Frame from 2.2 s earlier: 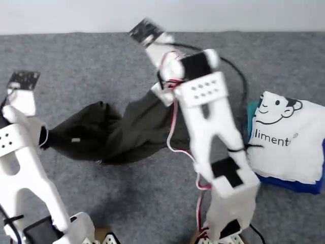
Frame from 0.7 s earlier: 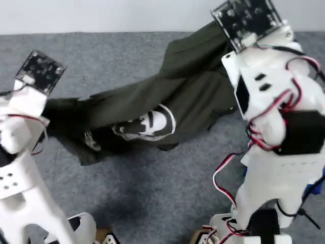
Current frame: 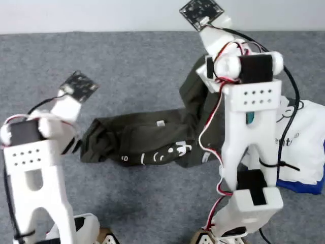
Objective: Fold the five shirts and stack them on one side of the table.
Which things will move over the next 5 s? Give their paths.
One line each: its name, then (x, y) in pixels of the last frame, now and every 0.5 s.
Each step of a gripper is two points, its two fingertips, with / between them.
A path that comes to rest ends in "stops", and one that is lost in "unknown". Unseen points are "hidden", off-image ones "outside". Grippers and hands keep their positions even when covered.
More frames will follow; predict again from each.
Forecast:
dark olive T-shirt: (169, 130) (170, 130) (171, 130) (171, 130) (170, 124) (167, 110) (167, 105) (174, 113) (175, 119) (175, 124) (175, 128)
left gripper: (57, 156)/(74, 154) (92, 144)/(109, 141) (121, 136)/(137, 132) (126, 139)/(136, 136) (117, 125)/(121, 124) (90, 102)/(94, 101) (77, 108)/(81, 108) (77, 137)/(82, 138) (87, 144)/(93, 145) (96, 151)/(104, 151) (113, 156)/(124, 161)
right gripper: (211, 92)/(215, 90) (218, 92)/(222, 90) (224, 92)/(227, 90) (224, 92)/(227, 90) (230, 90)/(234, 88) (244, 82)/(248, 80) (247, 76)/(251, 74) (241, 80)/(245, 78) (239, 84)/(243, 82) (237, 89)/(241, 87) (235, 93)/(239, 91)

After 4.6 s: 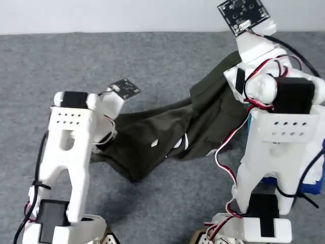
left gripper: (97, 152)/(106, 152) (117, 157)/(128, 163) (121, 157)/(129, 162) (125, 158)/(130, 160) (123, 153)/(127, 154) (121, 156)/(126, 159) (121, 158)/(125, 159) (120, 156)/(128, 159) (118, 153)/(131, 158) (117, 154)/(126, 158) (121, 154)/(125, 156)

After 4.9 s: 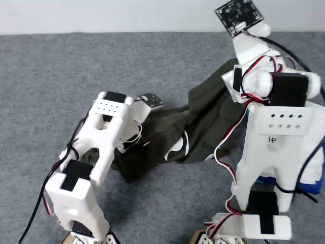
dark olive T-shirt: (173, 130) (173, 128) (173, 129) (173, 130) (173, 130) (174, 128) (176, 126) (173, 118) (164, 103) (155, 88) (162, 80)
left gripper: (122, 158)/(126, 159) (116, 142)/(121, 143) (117, 145)/(124, 147) (120, 151)/(129, 154) (123, 152)/(128, 154) (117, 152)/(121, 153) (109, 151)/(113, 153) (93, 141)/(97, 143) (64, 118)/(69, 118) (36, 94)/(40, 93) (7, 76)/(11, 75)
right gripper: (234, 94)/(238, 91) (234, 94)/(238, 91) (234, 94)/(238, 91) (234, 94)/(238, 91) (234, 94)/(238, 91) (234, 93)/(238, 91) (234, 93)/(238, 91) (238, 82)/(243, 80) (249, 55)/(254, 53) (260, 28)/(265, 27) (295, 13)/(302, 13)

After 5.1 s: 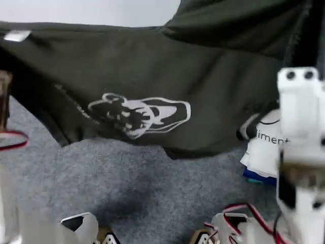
dark olive T-shirt: (165, 79) (168, 128) (146, 136) (145, 117) (144, 117) (144, 124) (146, 137) (146, 140) stops
left gripper: (1, 74)/(5, 72) (4, 117)/(9, 114) (56, 91)/(60, 92) (73, 62)/(77, 63) (72, 69)/(76, 70) (71, 85)/(74, 85) (68, 113)/(73, 113) (63, 133)/(71, 134) (57, 138)/(66, 139) (54, 144)/(64, 143) (60, 149)/(72, 148)
right gripper: (305, 11)/(313, 12) (309, 57)/(317, 58) (227, 61)/(231, 58) (206, 37)/(210, 35) (201, 49)/(205, 46) (201, 71)/(205, 69) (202, 111)/(206, 109) (198, 138)/(203, 136) (199, 144)/(205, 141) (199, 149)/(208, 145) (201, 152)/(210, 148)

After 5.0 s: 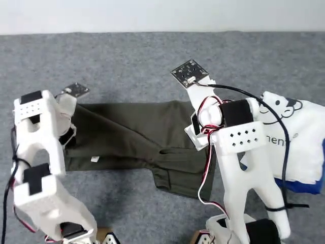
left gripper: (60, 149)/(72, 148) (60, 154)/(72, 155) (59, 154)/(72, 156) (59, 153)/(72, 154) (59, 152)/(72, 154) (60, 154)/(68, 155) (61, 160)/(67, 160) (58, 164)/(67, 165) (46, 150)/(56, 149) (67, 146)/(76, 142) (67, 135)/(71, 133)
right gripper: (201, 152)/(210, 148) (201, 152)/(210, 148) (204, 152)/(214, 148) (208, 151)/(219, 148) (212, 151)/(222, 148) (212, 151)/(222, 148) (212, 151)/(222, 148) (212, 151)/(222, 148) (210, 151)/(220, 148) (186, 152)/(198, 149) (194, 157)/(204, 161)

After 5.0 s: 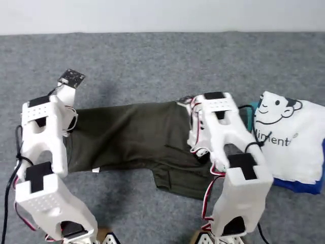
left gripper: (67, 135)/(71, 133) (64, 129)/(68, 127) (64, 121)/(69, 119) (60, 115)/(66, 112) (69, 112)/(79, 109) (119, 121)/(130, 124) (172, 146)/(180, 158) (193, 158)/(199, 172) (196, 161)/(202, 171) (200, 158)/(202, 162) (192, 142)/(195, 146)
right gripper: (194, 157)/(204, 161) (193, 150)/(204, 151) (192, 151)/(202, 153) (188, 146)/(198, 146) (201, 132)/(212, 130) (255, 128)/(267, 129) (277, 152)/(289, 156) (273, 167)/(285, 171) stops

